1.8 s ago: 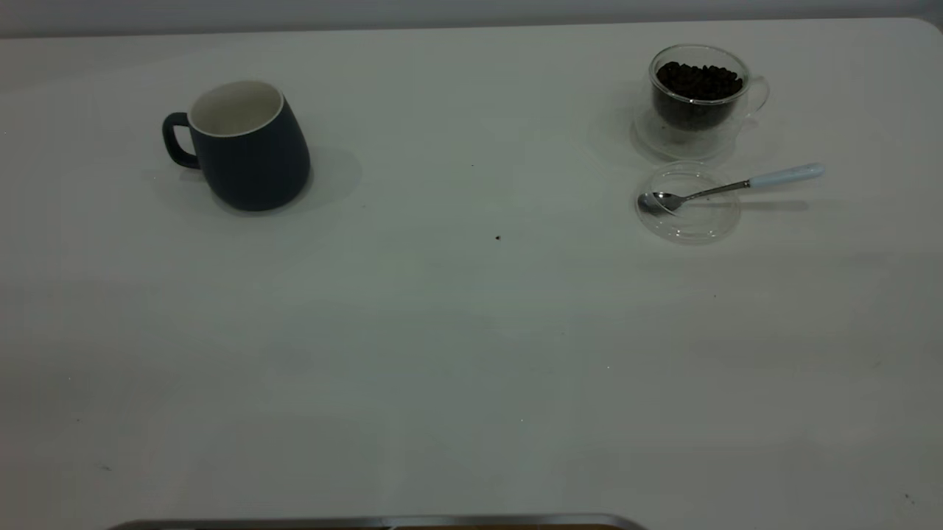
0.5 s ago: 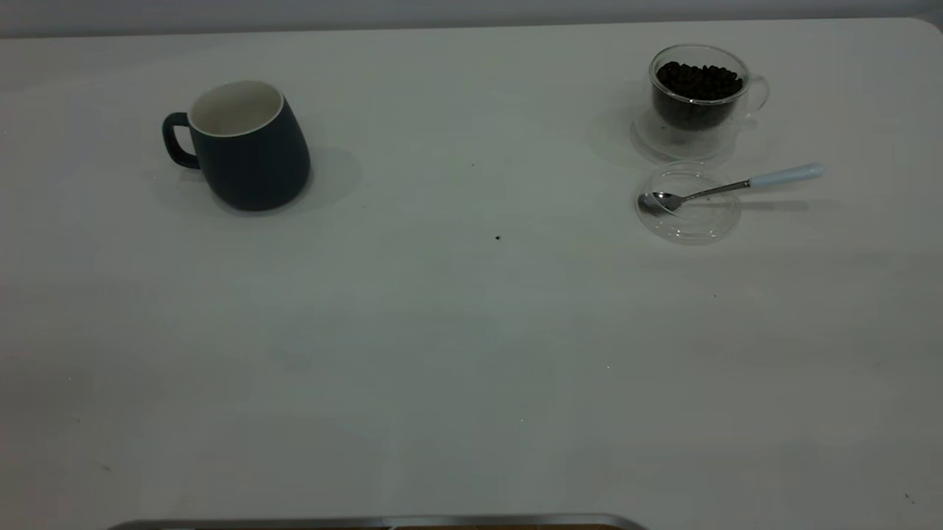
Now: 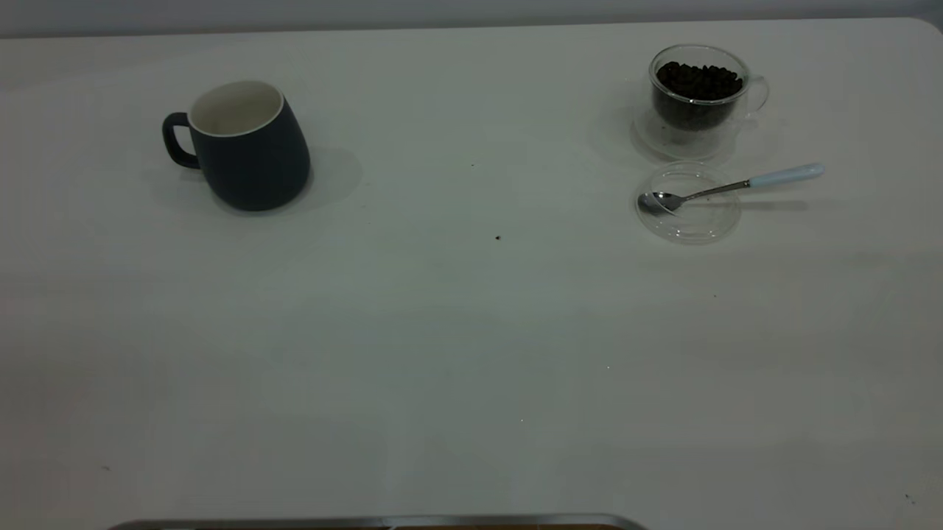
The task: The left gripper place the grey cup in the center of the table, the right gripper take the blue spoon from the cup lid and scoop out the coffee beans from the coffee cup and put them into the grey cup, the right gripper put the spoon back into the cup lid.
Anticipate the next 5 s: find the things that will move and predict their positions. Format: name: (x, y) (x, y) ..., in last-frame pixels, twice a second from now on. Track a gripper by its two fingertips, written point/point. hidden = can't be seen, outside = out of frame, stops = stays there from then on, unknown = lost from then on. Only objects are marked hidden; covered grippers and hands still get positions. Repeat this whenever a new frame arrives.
dark grey mug: (245, 146) (245, 146) (245, 146) (245, 146) (245, 146) (245, 146) (264, 148) (305, 150) (390, 150) (402, 151) (414, 151)
robot's left gripper: outside outside outside outside/(30, 5) (114, 33)/(121, 78) (164, 80)/(149, 122) (190, 117)/(179, 160) (258, 127)/(241, 170) (368, 113)/(358, 160) (375, 130)/(362, 176) (335, 51)/(329, 99)

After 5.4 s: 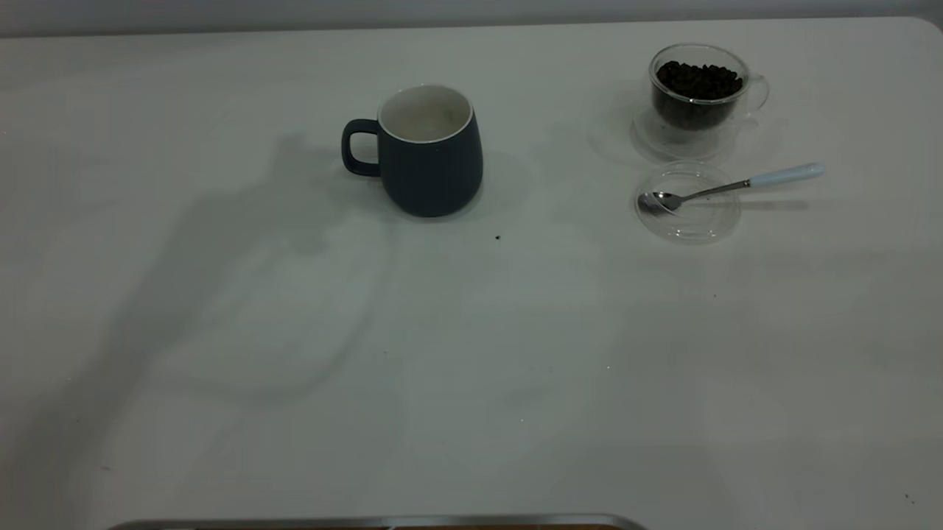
robot's right gripper: outside outside outside outside outside outside outside outside outside outside (941, 42)/outside

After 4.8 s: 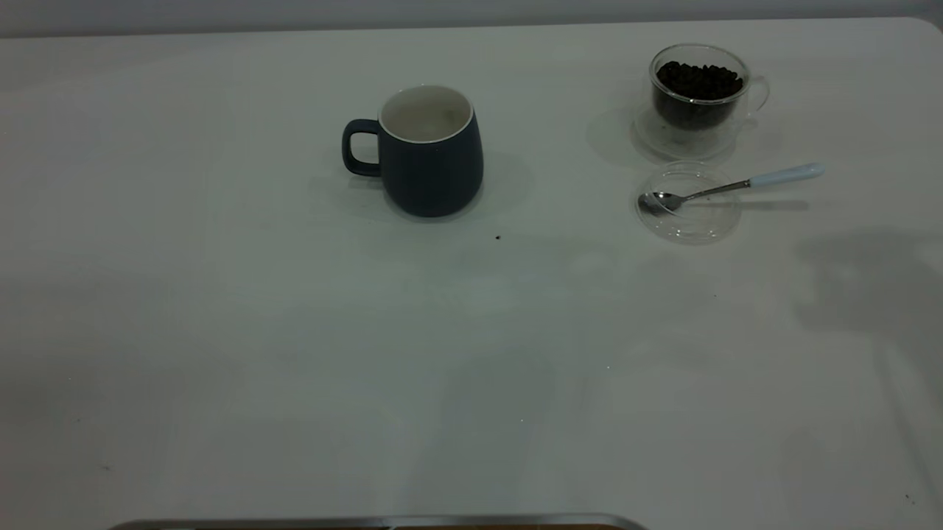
blue-handled spoon: (732, 187) (732, 187) (732, 187) (732, 187) (734, 183) (741, 167) (749, 151) (757, 114) (769, 40) (775, 39) (755, 62)
robot's right gripper: outside (878, 94)/(921, 108) (827, 148)/(851, 173) (801, 149)/(819, 178) (782, 154)/(797, 185) (766, 159)/(779, 185) (769, 166)/(771, 173) (821, 91)/(824, 97) outside (834, 6)/(838, 12) (790, 47)/(793, 53)

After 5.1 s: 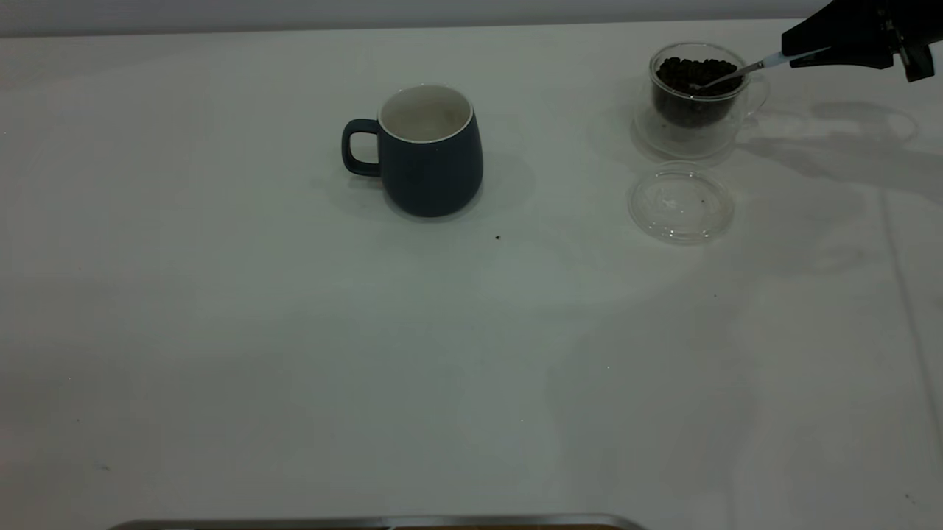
blue-handled spoon: (748, 69) (772, 62) (773, 58) (775, 55) (776, 41) (777, 24) (744, 15) (658, 19) (579, 29) (509, 45) (467, 54)
robot's right gripper: (788, 49)/(792, 56) (810, 43)/(813, 51) (806, 56)/(809, 64) (806, 47)/(809, 55) (827, 39)/(829, 48) (837, 14)/(837, 24) outside/(819, 8) outside/(730, 4) (629, 8)/(632, 18) (557, 11)/(560, 22) (524, 33)/(529, 40)

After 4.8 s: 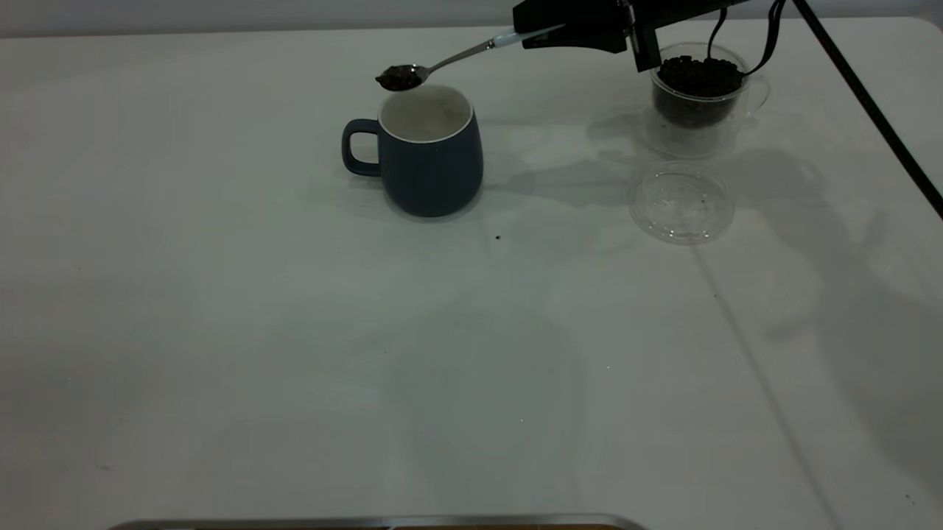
blue-handled spoon: (467, 54) hidden hidden hidden (730, 73) (732, 153) (774, 137) (807, 125) (775, 148) (743, 170) (728, 180)
clear glass lid: (681, 203) (681, 203) (681, 203) (681, 203) (681, 203) (688, 201) (709, 197) (727, 193) (715, 193) (703, 193) (688, 198)
robot's right gripper: (523, 25)/(527, 33) (530, 34)/(534, 38) outside outside (790, 49)/(795, 52) (756, 162)/(762, 165) (774, 108)/(779, 113) (862, 102)/(868, 106) (829, 147)/(834, 151) (797, 147)/(803, 152) (768, 167)/(773, 173)

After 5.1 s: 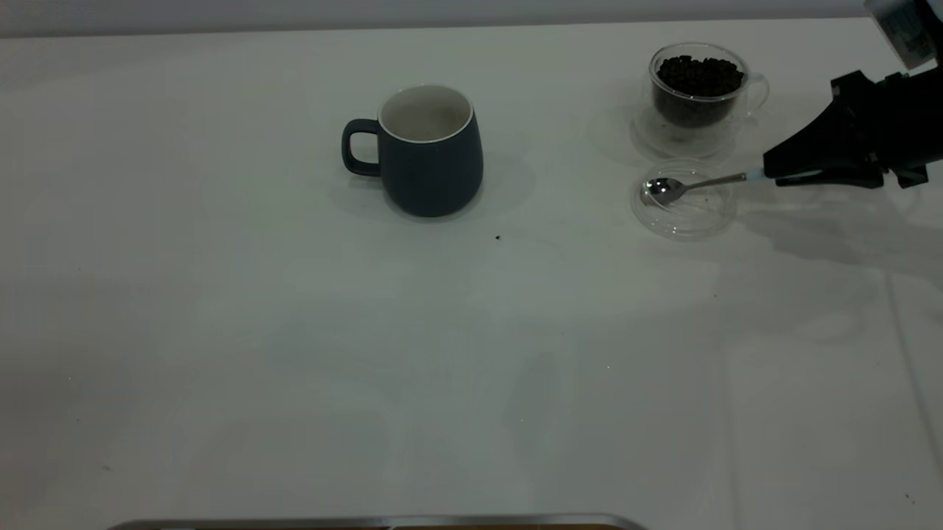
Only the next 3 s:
robot's right gripper: (769, 169)/(776, 176) (774, 178)/(805, 197) (821, 11)/(865, 27) outside outside outside outside

